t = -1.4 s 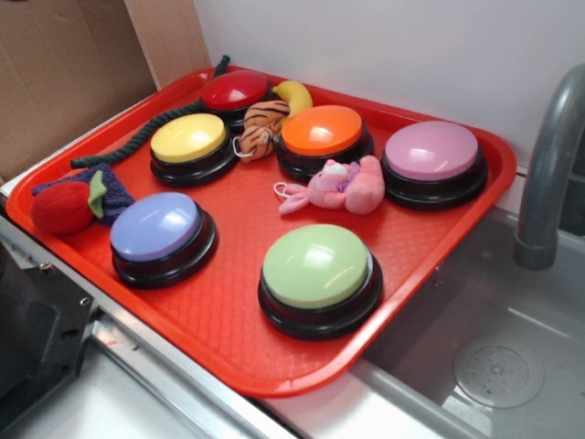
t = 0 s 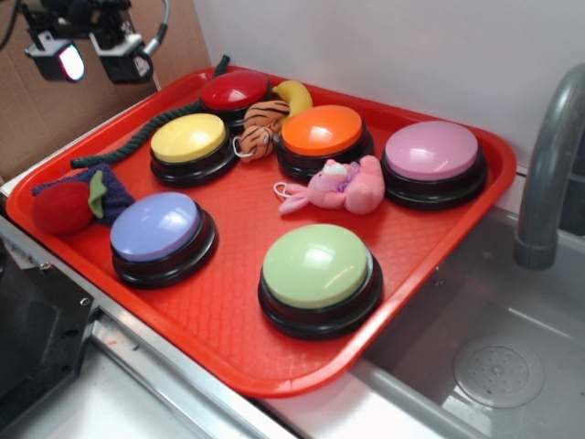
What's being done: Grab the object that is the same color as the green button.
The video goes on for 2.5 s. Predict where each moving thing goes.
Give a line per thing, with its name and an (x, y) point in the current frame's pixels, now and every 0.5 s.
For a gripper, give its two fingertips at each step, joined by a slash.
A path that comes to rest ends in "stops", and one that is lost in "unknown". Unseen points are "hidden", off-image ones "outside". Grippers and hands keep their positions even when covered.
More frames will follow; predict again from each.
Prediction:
dark green rope: (150, 126) (150, 126) (151, 126) (152, 126) (153, 125) (151, 112)
robot's right gripper: (81, 75)/(135, 77) (92, 126)/(150, 121) (103, 144)/(159, 135) (125, 146)/(160, 139) (138, 144)/(158, 141) (139, 104)/(156, 103)

